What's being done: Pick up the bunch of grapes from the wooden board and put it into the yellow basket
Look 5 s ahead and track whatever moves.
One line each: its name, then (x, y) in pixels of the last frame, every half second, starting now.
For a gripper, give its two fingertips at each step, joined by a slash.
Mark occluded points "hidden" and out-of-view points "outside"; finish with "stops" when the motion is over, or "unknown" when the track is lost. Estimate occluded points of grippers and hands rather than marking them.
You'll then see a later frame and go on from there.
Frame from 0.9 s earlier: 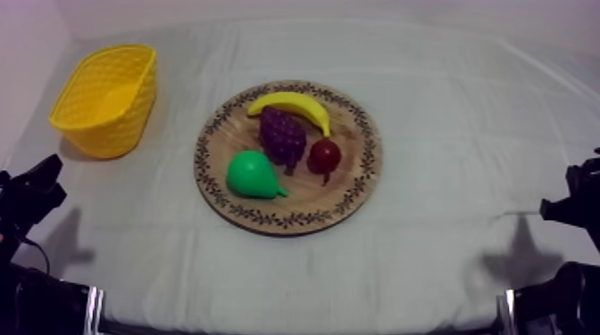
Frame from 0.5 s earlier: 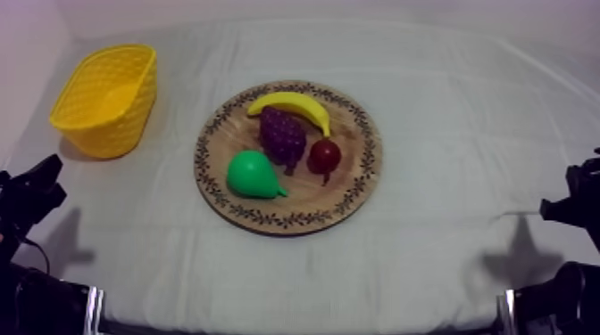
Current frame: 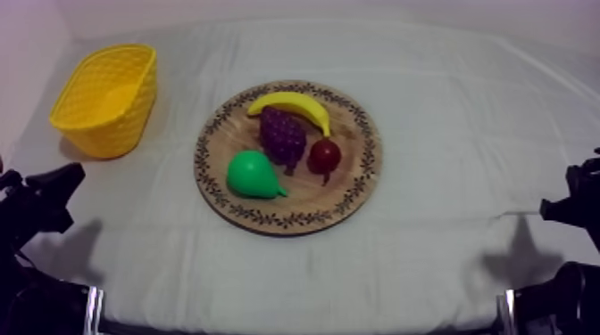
purple grape bunch: (282, 138) (282, 138) (282, 138) (282, 138) (282, 138) (282, 138) (282, 138) (282, 138) (282, 138) (279, 119) (277, 101)
robot's left gripper: (81, 176)/(81, 176) (83, 146)/(83, 146) (136, 61)/(136, 61) (246, 66)/(246, 66) (265, 90)/(291, 92) (244, 92)/(318, 96) (246, 114)/(311, 119) (255, 128)/(315, 134) (252, 135)/(306, 142) (259, 134)/(302, 142) (252, 106)/(299, 114)

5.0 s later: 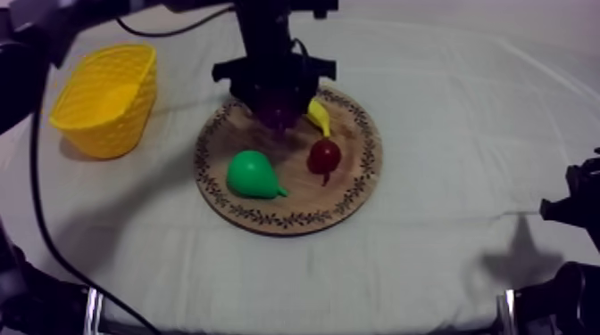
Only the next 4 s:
purple grape bunch: (277, 101) (201, 71) (125, 41) (88, 53) (111, 92) (109, 117) (110, 124) stops
robot's left gripper: (252, 106)/(299, 114) (198, 68)/(247, 73) (108, 50)/(150, 48) (72, 63)/(110, 58) (81, 83)/(126, 76) (77, 66)/(122, 59) (67, 59)/(78, 56) (59, 106)/(59, 106) (51, 147)/(51, 147)

